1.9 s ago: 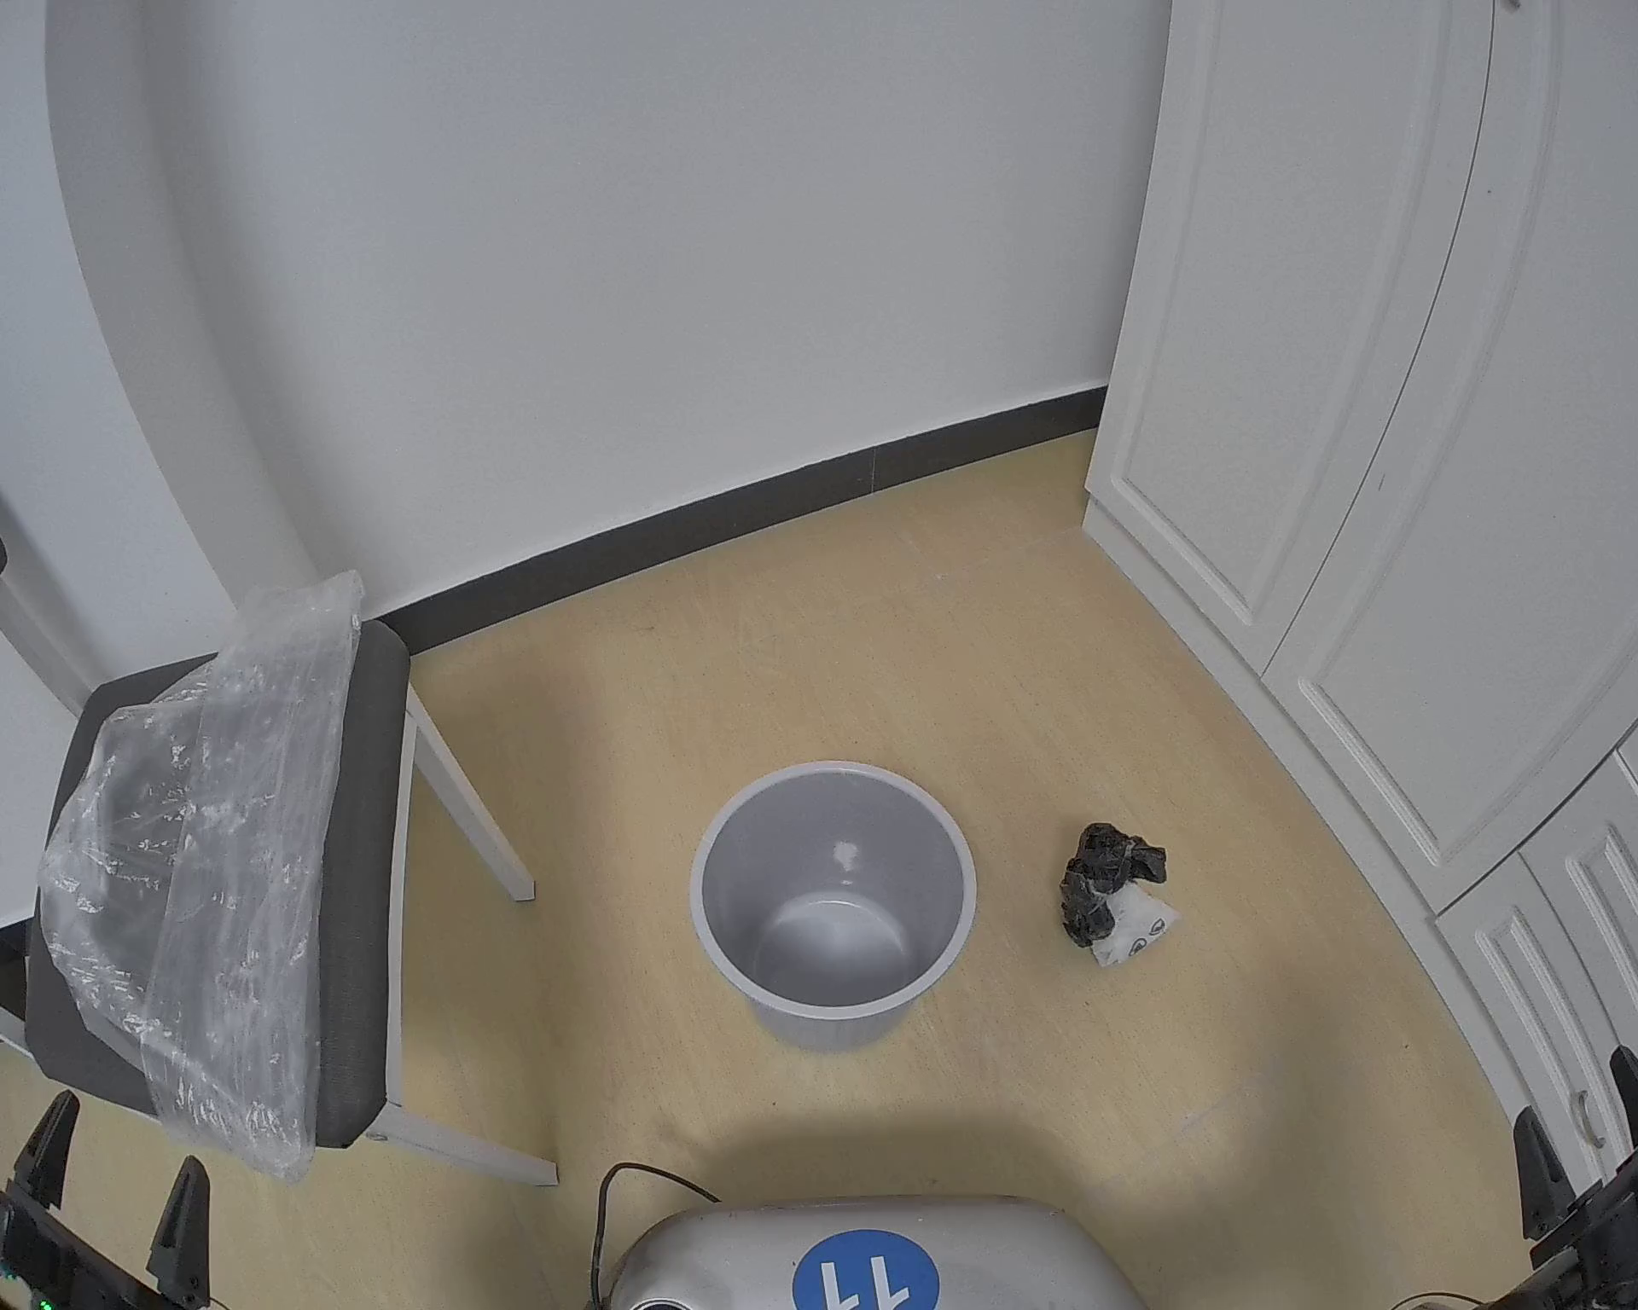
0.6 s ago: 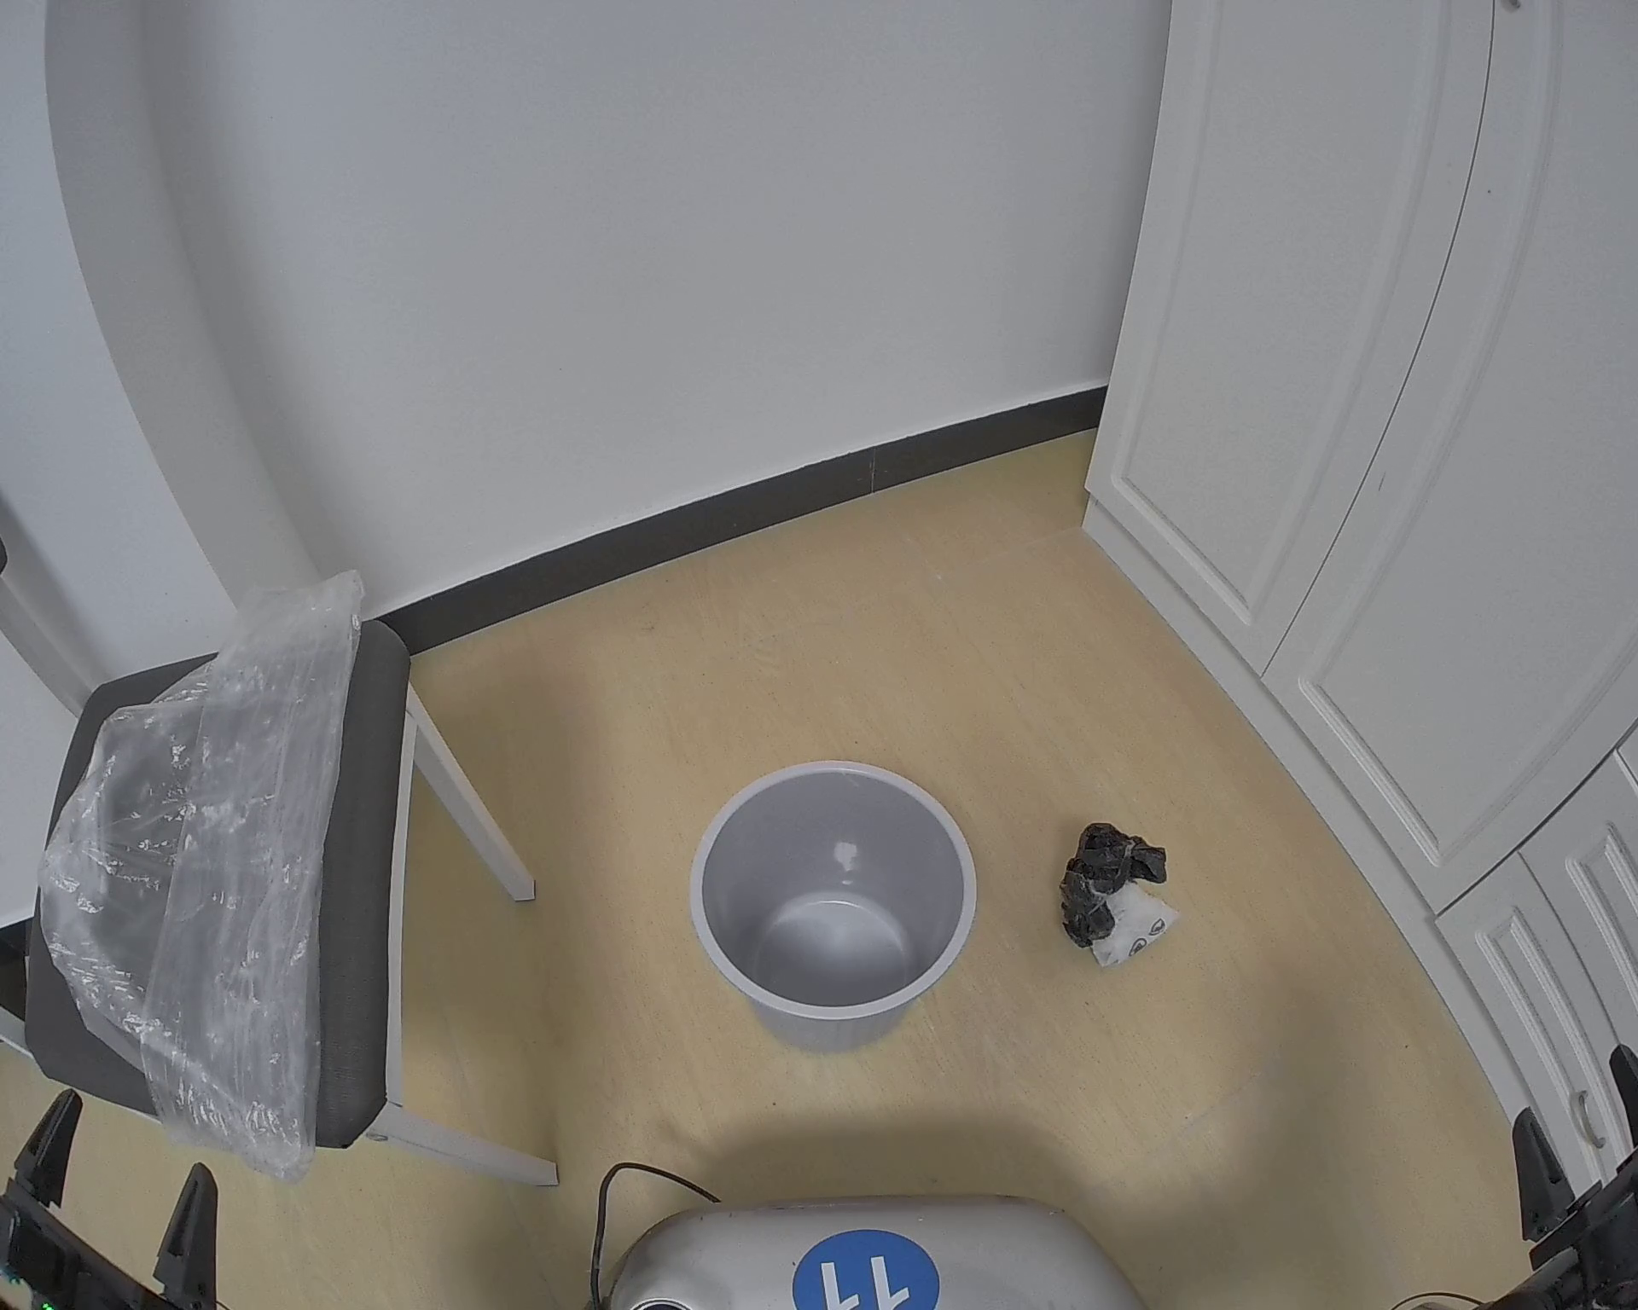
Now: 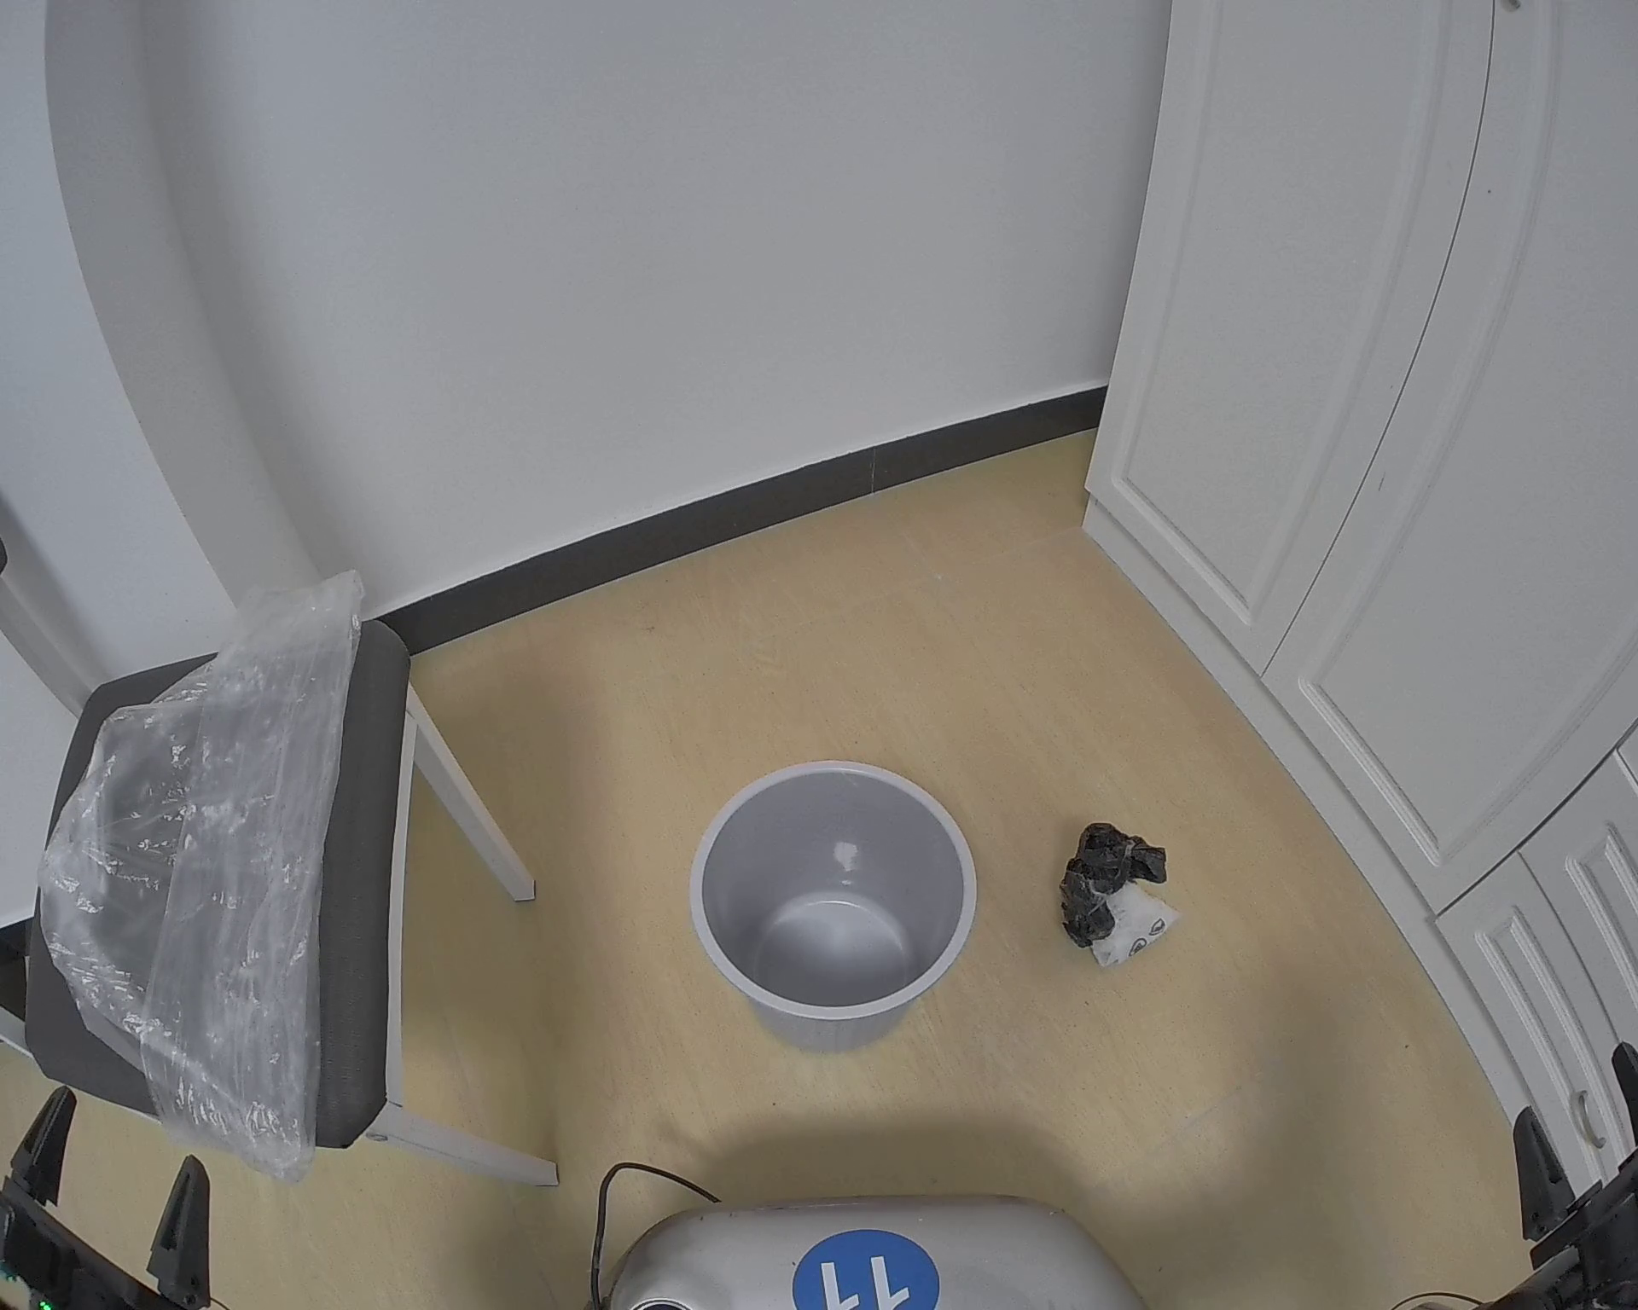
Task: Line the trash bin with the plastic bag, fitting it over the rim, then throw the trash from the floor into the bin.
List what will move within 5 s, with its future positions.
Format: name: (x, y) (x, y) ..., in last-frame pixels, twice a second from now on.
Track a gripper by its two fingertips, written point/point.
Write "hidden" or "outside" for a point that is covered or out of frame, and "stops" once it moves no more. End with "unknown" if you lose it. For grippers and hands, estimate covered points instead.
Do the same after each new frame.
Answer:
robot's left gripper: (70, 1094)/(191, 1158) (6, 1036)/(97, 1098) outside/(99, 1079) (22, 944)/(143, 1023) (47, 869)/(178, 965) (49, 804)/(186, 944) (87, 800)/(209, 968) (190, 832)/(294, 1008) (213, 896)/(302, 1065) (233, 959)/(313, 1122) (246, 980)/(323, 1143)
robot's right gripper: (1527, 1113)/(1617, 1051) (1624, 1035)/outside outside outside outside (1566, 635)/outside (1542, 650)/(1623, 678) (1514, 673)/(1603, 692) (1497, 703)/(1591, 712) stops

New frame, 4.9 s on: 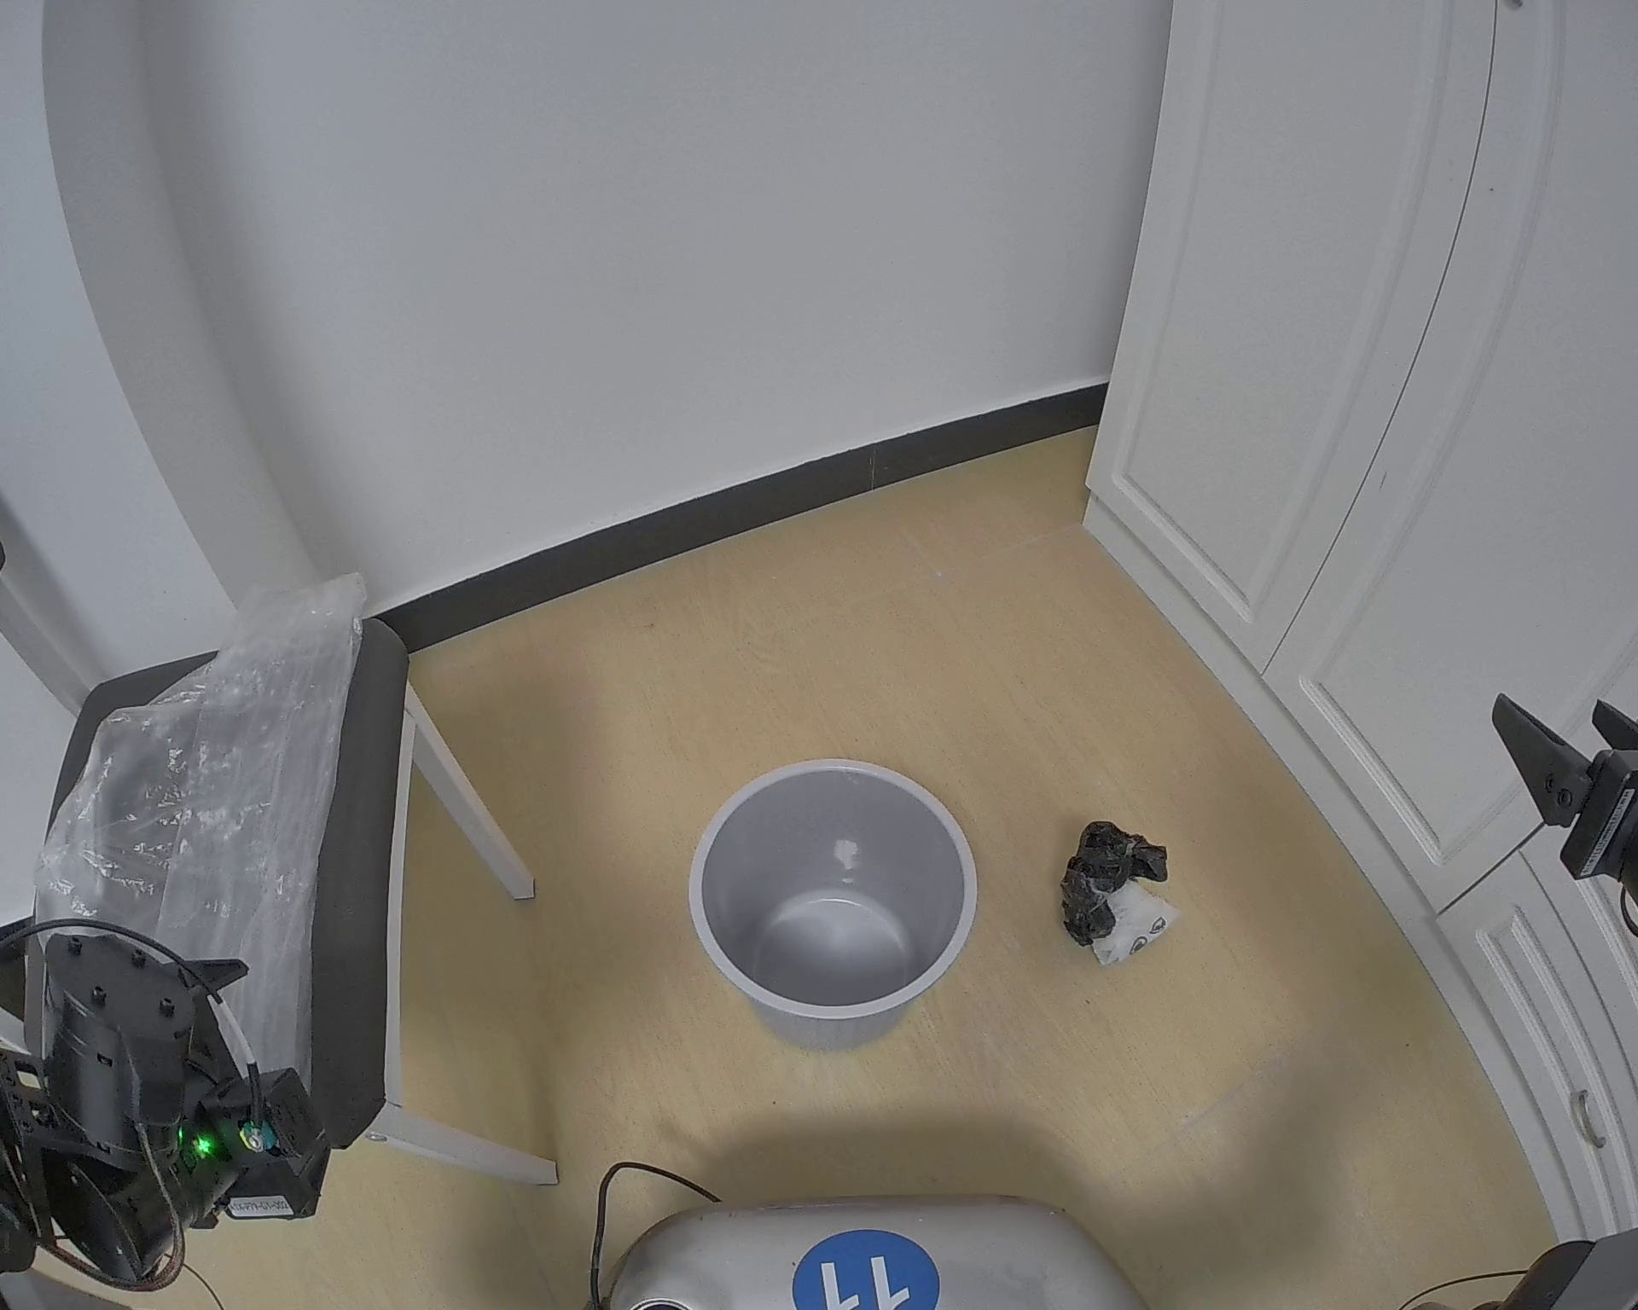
clear plastic bag: (207, 878) (205, 878) (184, 860) (175, 852) (171, 849) (173, 849) (174, 849) (174, 849) (174, 849) (171, 838) (193, 832)
robot's left gripper: (241, 972)/(319, 1136) (238, 1002)/(316, 1160) (141, 962)/(242, 1112) (79, 955)/(177, 1102) (118, 942)/(211, 1087) (142, 897)/(235, 1037) (110, 883)/(206, 1019) (100, 888)/(196, 1020) (110, 891)/(203, 1023) (149, 946)/(176, 985) (161, 937)/(167, 945)
robot's right gripper: (1503, 703)/(1597, 709) (1514, 696)/(1606, 703) (1519, 691)/(1611, 699) (1529, 688)/(1619, 694) (1528, 690)/(1618, 695) (1529, 687)/(1620, 692) (1532, 683)/(1622, 690) (1529, 686)/(1619, 692) (1529, 686)/(1619, 691) (1528, 689)/(1618, 693) (1519, 679)/(1608, 688)

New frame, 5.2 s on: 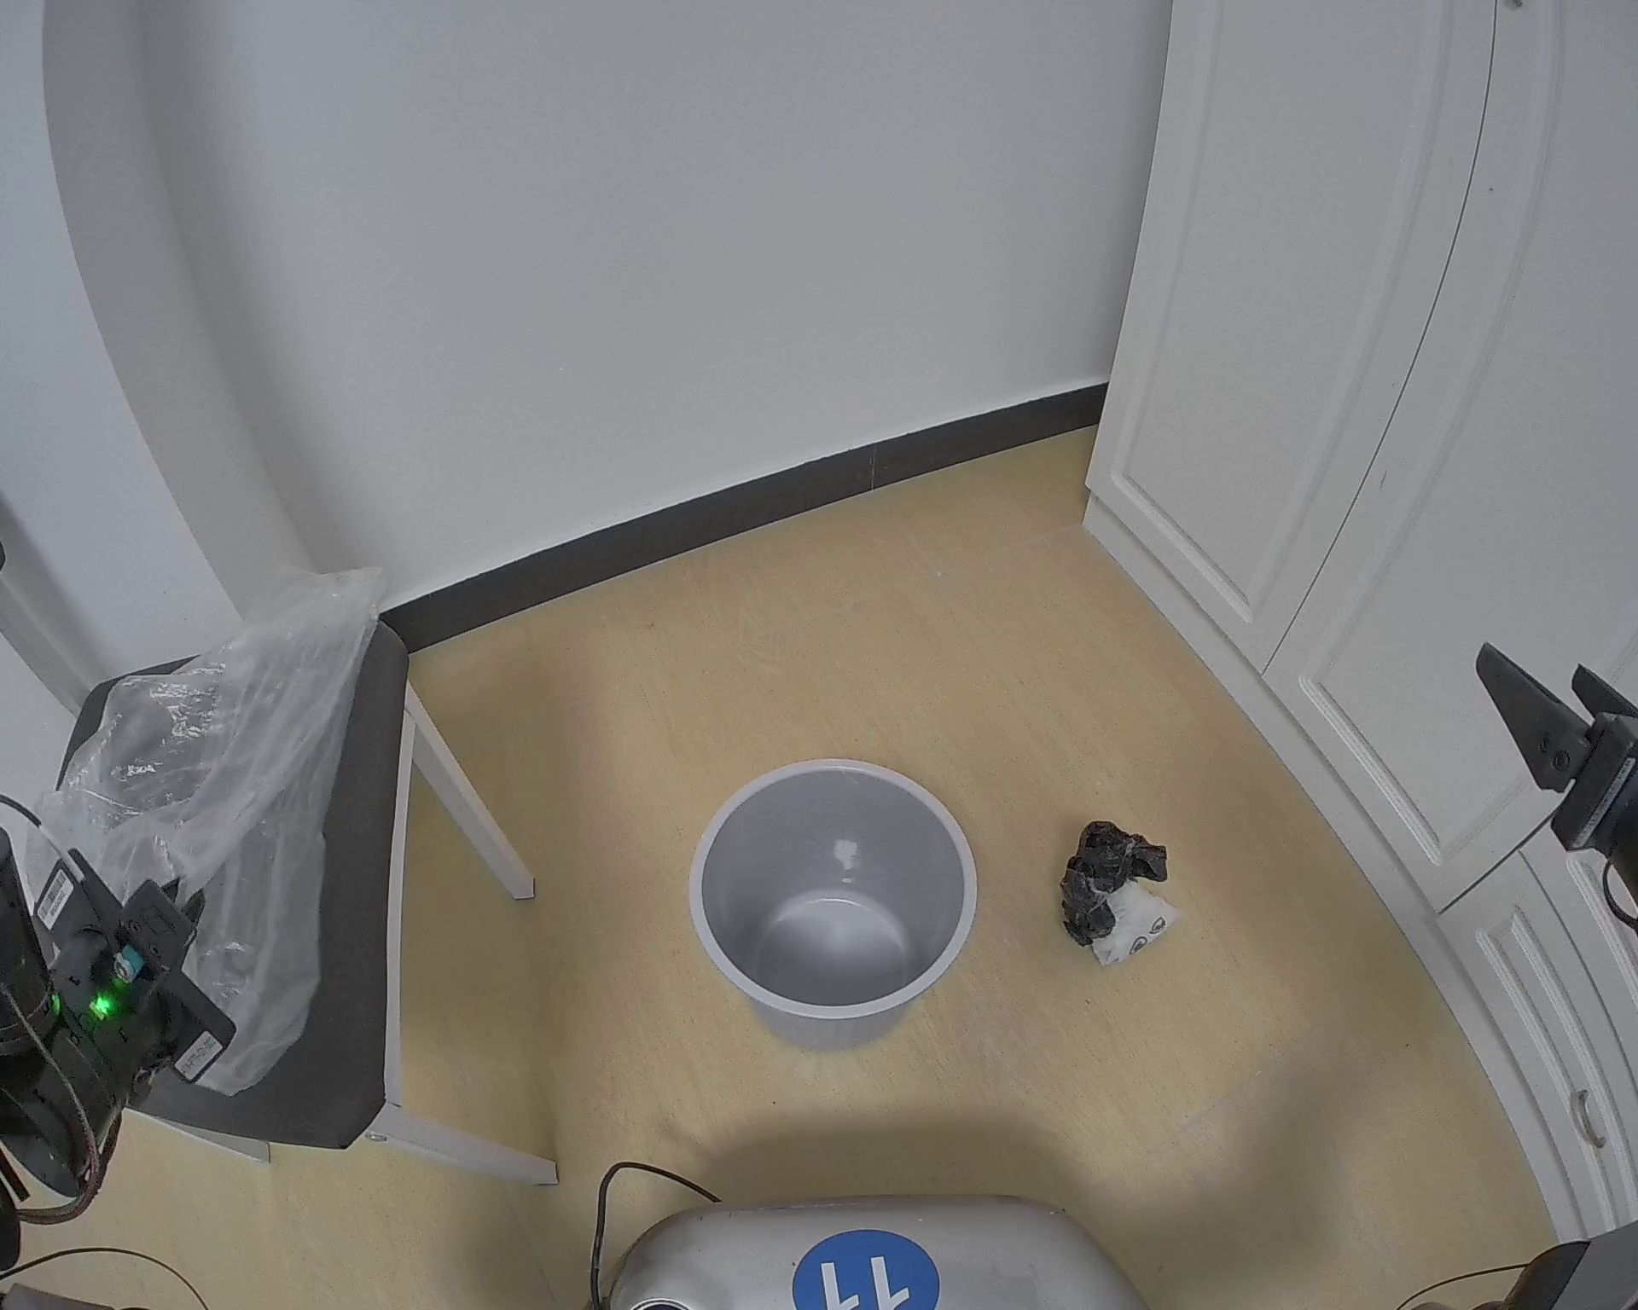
clear plastic bag: (210, 834) (358, 788) (575, 751) (718, 721) (723, 690) (728, 658) (730, 645) (739, 645) (792, 691) (909, 834) (947, 824)
robot's left gripper: (188, 886)/(195, 894) (283, 635)/(294, 642) (443, 426)/(455, 429) (523, 382)/(536, 385) (575, 274)/(591, 276) (555, 183)/(572, 183) (541, 179)/(557, 178) (559, 176)/(576, 175) (598, 336)/(614, 338) (578, 711)/(589, 715) (582, 736)/(591, 740)
robot's right gripper: (1486, 651)/(1576, 673) (1328, 696)/(1433, 722) (1219, 838)/(1329, 833) (1142, 870)/(1247, 885) (1100, 818)/(1201, 867) (1014, 775)/(1116, 832) (1009, 789)/(1113, 842) (1002, 795)/(1103, 843) (1075, 784)/(1080, 787) (1209, 689)/(1214, 692) (1242, 668)/(1247, 671)

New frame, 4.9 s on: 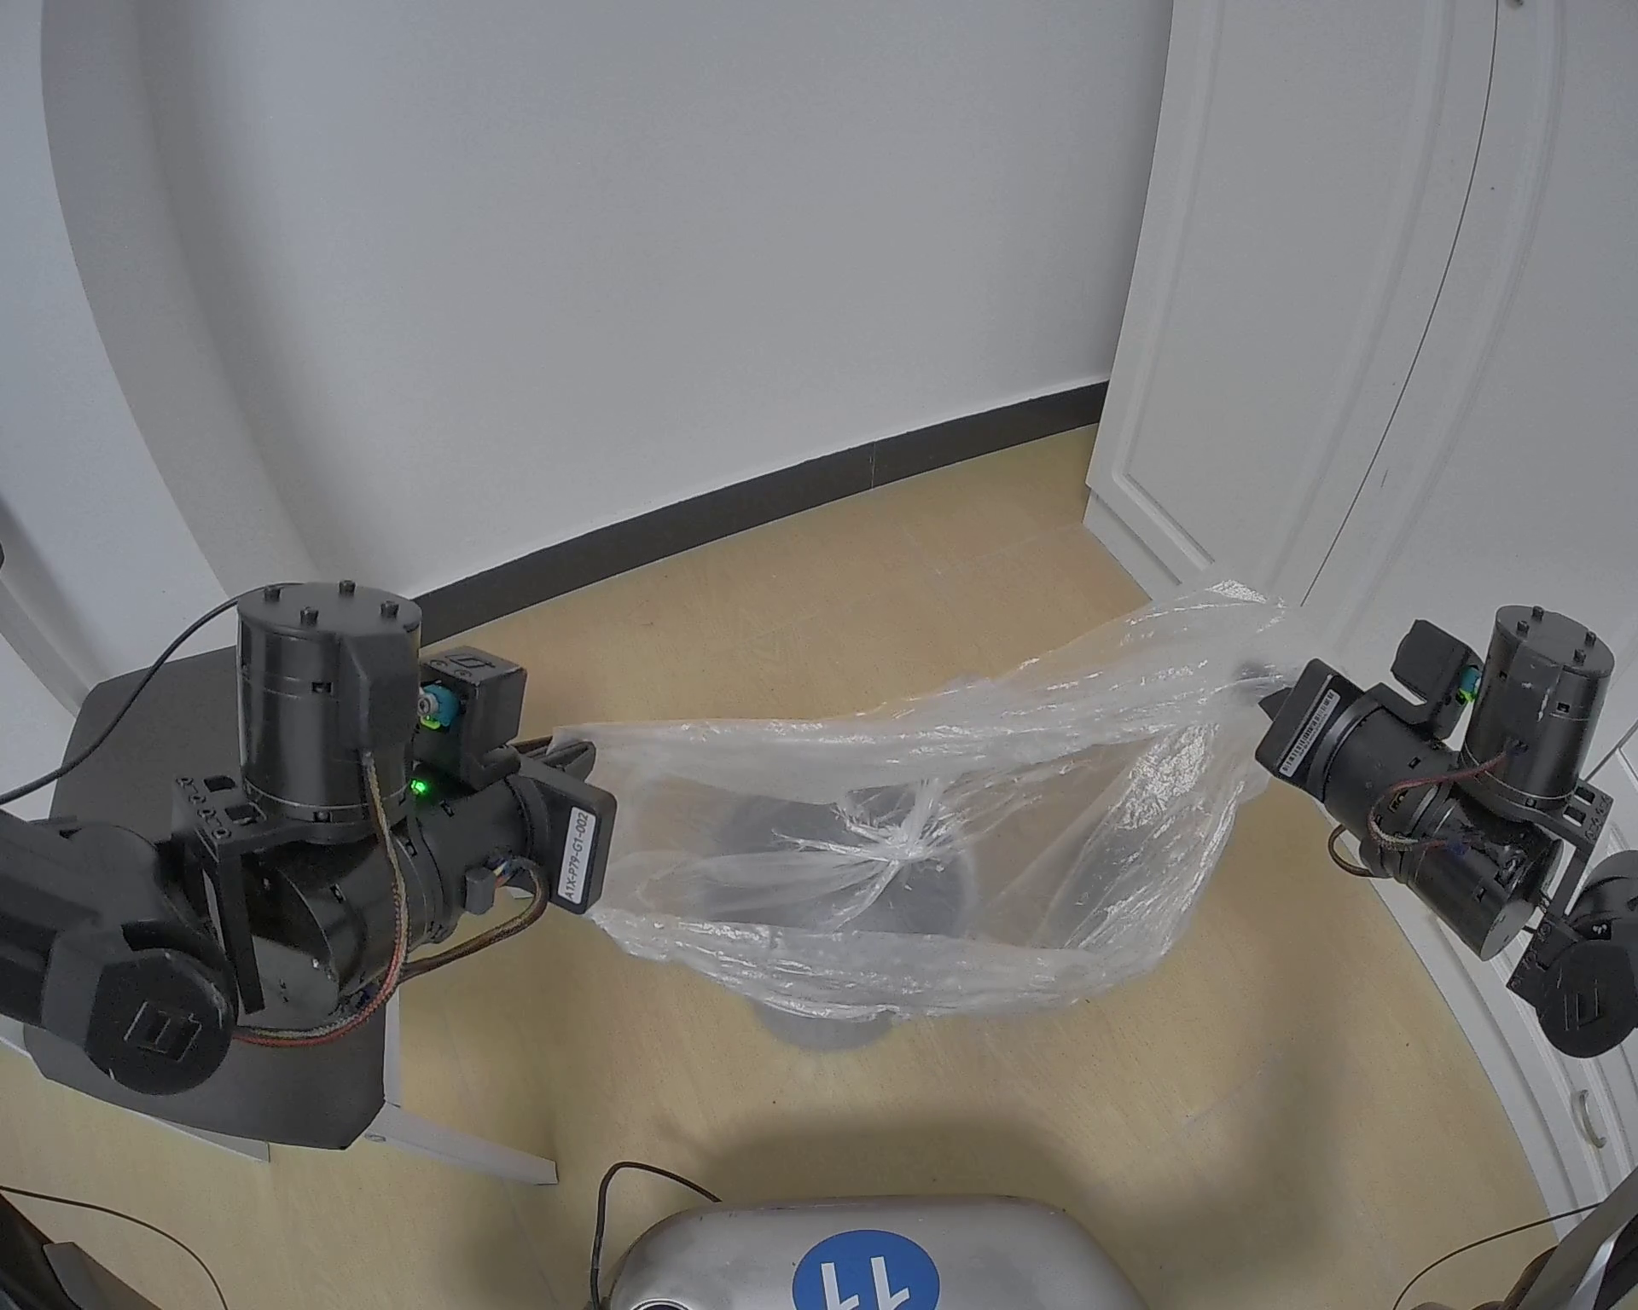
clear plastic bag: (942, 824) (966, 824) (976, 839) (966, 872) (958, 866) (932, 850) (900, 842) (897, 844) (880, 869) (868, 903) (865, 923)
robot's left gripper: (577, 748)/(586, 752) (697, 697)/(707, 701) (854, 750)/(866, 755) (850, 749)/(860, 752) (827, 765)/(836, 766) (786, 737)/(794, 738) (757, 697)/(764, 697) (734, 723)/(742, 722) (688, 794)/(695, 794) (641, 857)/(649, 858) (657, 883)/(664, 884)
robot's right gripper: (1243, 668)/(1248, 671) (1197, 664)/(1203, 666) (1071, 683)/(1077, 685) (1039, 733)/(1045, 734) (1019, 750)/(1025, 752) (996, 724)/(1000, 727) (1012, 720)/(1017, 723) (1033, 707)/(1037, 710) (1012, 738)/(1016, 741) (1036, 822)/(1041, 824) (1042, 846)/(1047, 848)

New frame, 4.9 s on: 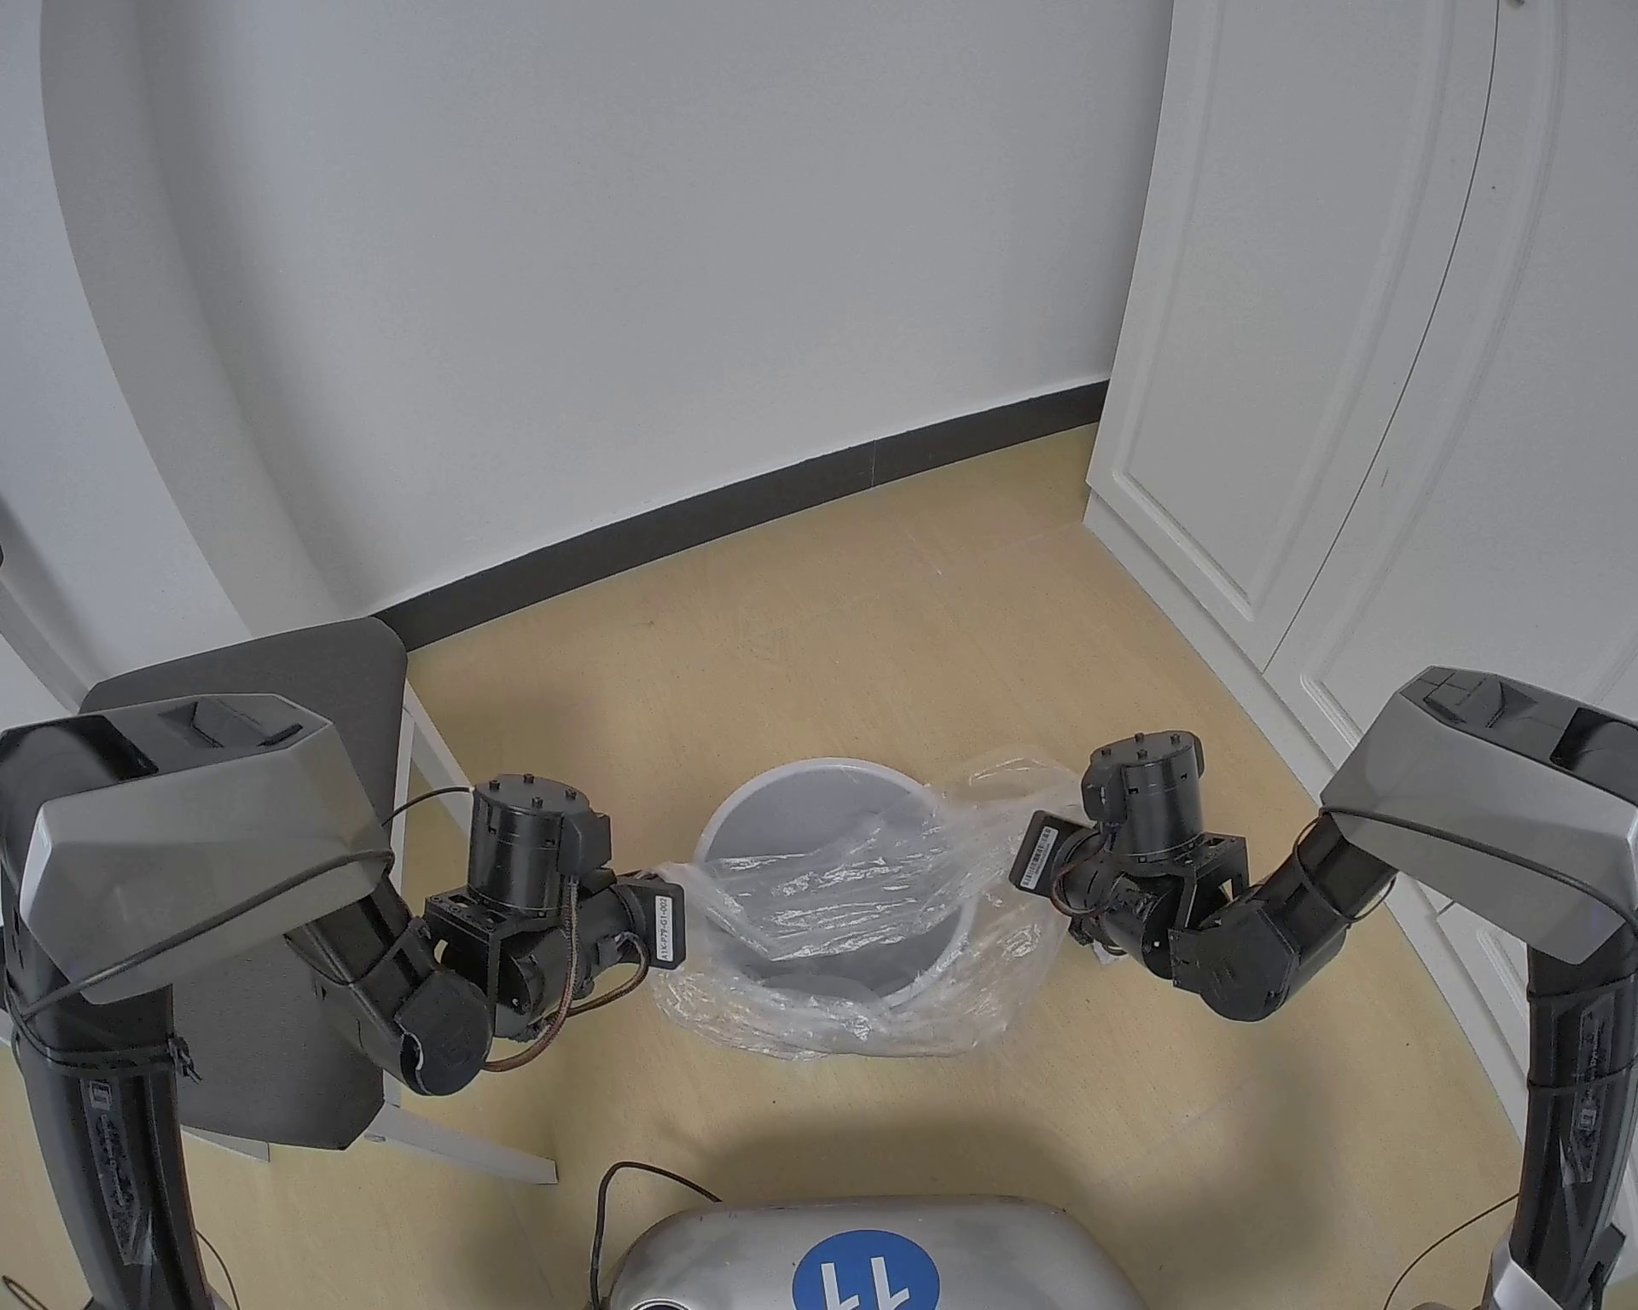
clear plastic bag: (868, 921) (852, 931) (848, 913) (843, 894) (836, 911) (831, 931) (844, 927) (864, 920) stops
robot's left gripper: (651, 879)/(658, 880) (667, 852)/(674, 853) (636, 807)/(642, 807) (616, 778)/(622, 778) (586, 822)/(593, 822) (621, 851)/(628, 852) (641, 839)/(648, 839) (644, 828)/(650, 829) (642, 826)/(648, 827) (647, 822)/(654, 823) (630, 861)/(637, 862)
robot's right gripper: (1047, 837)/(1053, 838) (1036, 868)/(1042, 870) (1040, 820)/(1045, 822) (1039, 819)/(1044, 821) (1032, 851)/(1037, 852) (1045, 868)/(1050, 870) (1053, 883)/(1064, 885) (1040, 925)/(1138, 917) (1126, 897)/(1202, 888) (1018, 794)/(1123, 789) (873, 836)/(991, 771)

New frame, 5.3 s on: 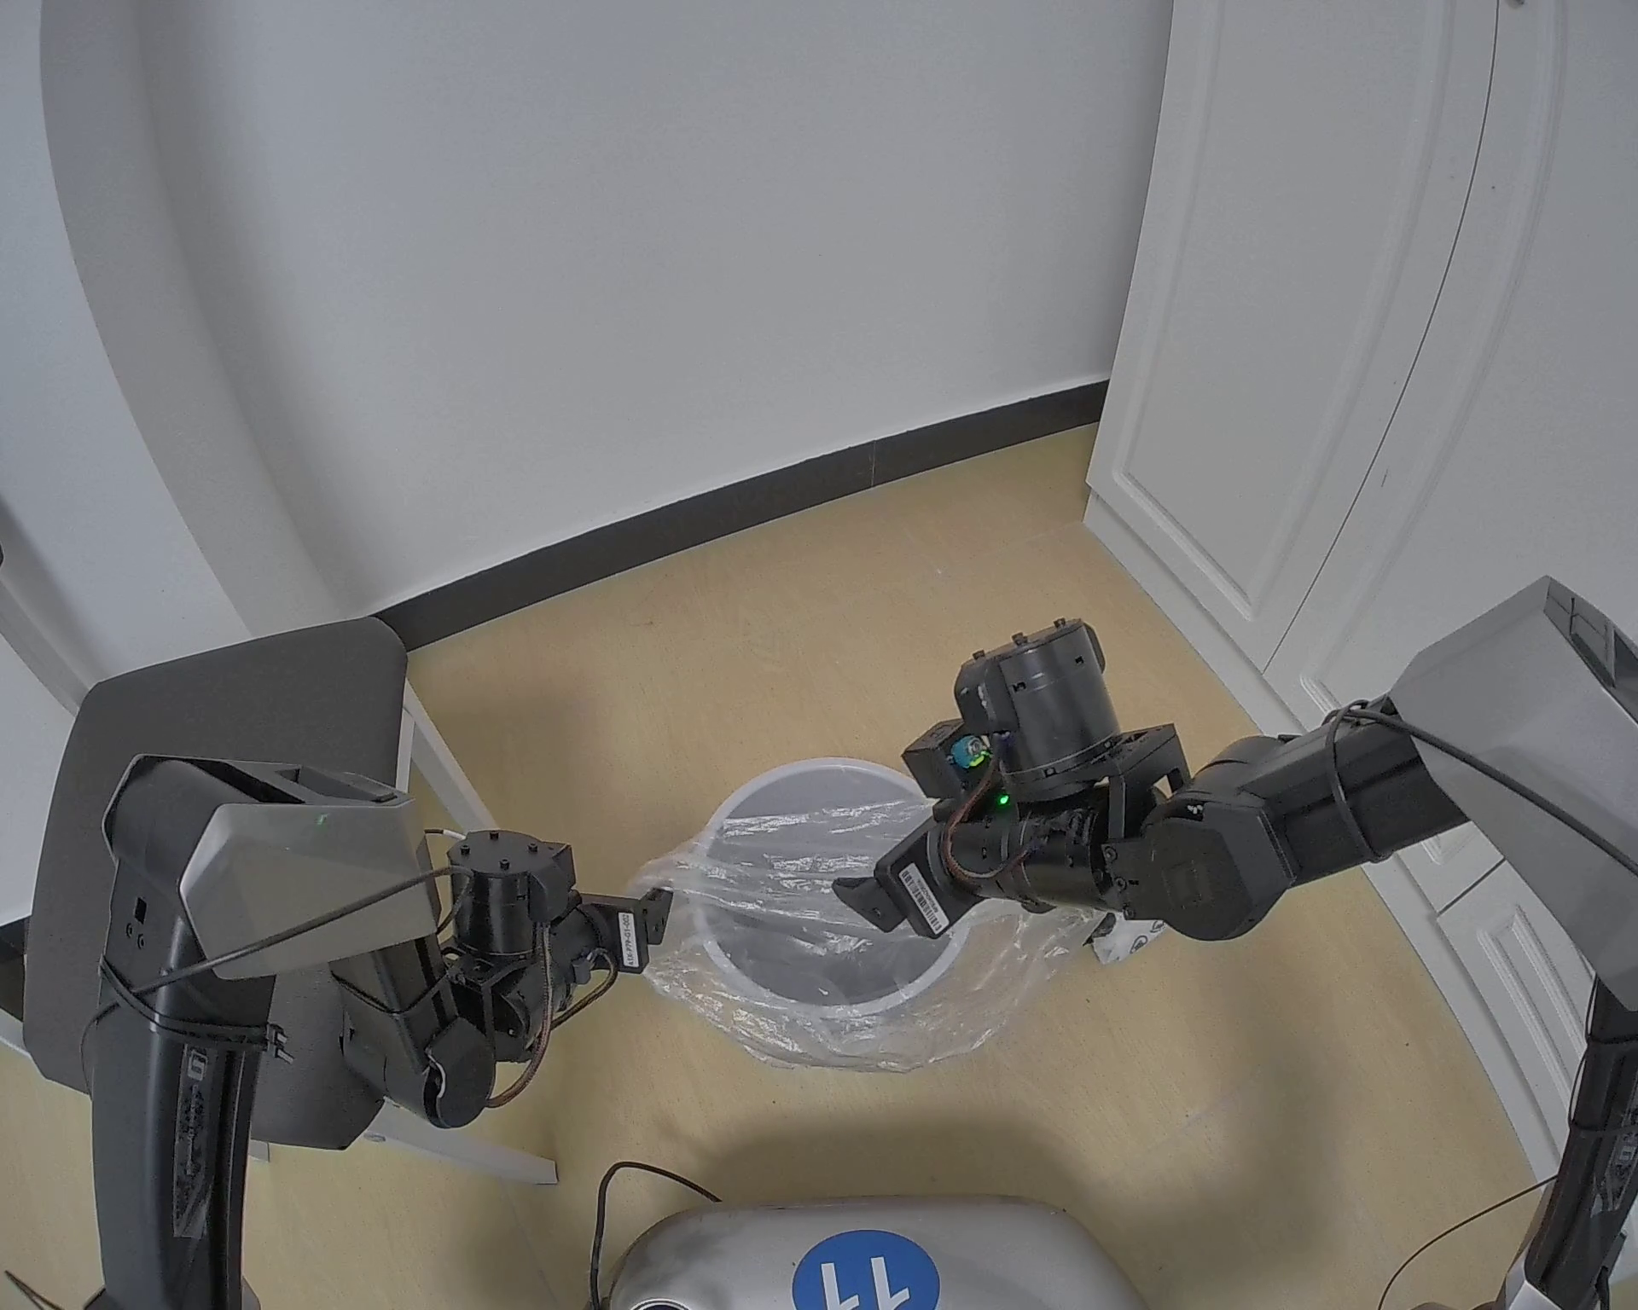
clear plastic bag: (857, 929) (842, 931) (840, 930) (838, 929) (839, 914) (843, 883) (844, 863) (836, 871) (832, 877) (824, 883) (822, 885)
robot's left gripper: (565, 876)/(662, 885) (540, 933)/(654, 963) (423, 846)/(546, 871) (310, 781)/(428, 791) (297, 761)/(414, 767) (303, 767)/(420, 774) (312, 780)/(429, 788) (318, 790)/(436, 801) (322, 797)/(440, 808) (346, 834)/(467, 856) (389, 876)/(514, 909)
robot's right gripper: (844, 883)/(951, 793) (862, 939)/(948, 830) (871, 983)/(944, 869) (844, 963)/(911, 862) (869, 824)/(874, 819) (864, 707)/(869, 703) (864, 653)/(869, 650) (834, 677)/(839, 674) (823, 684)/(836, 675) (790, 698)/(894, 635) (831, 729)/(950, 707)

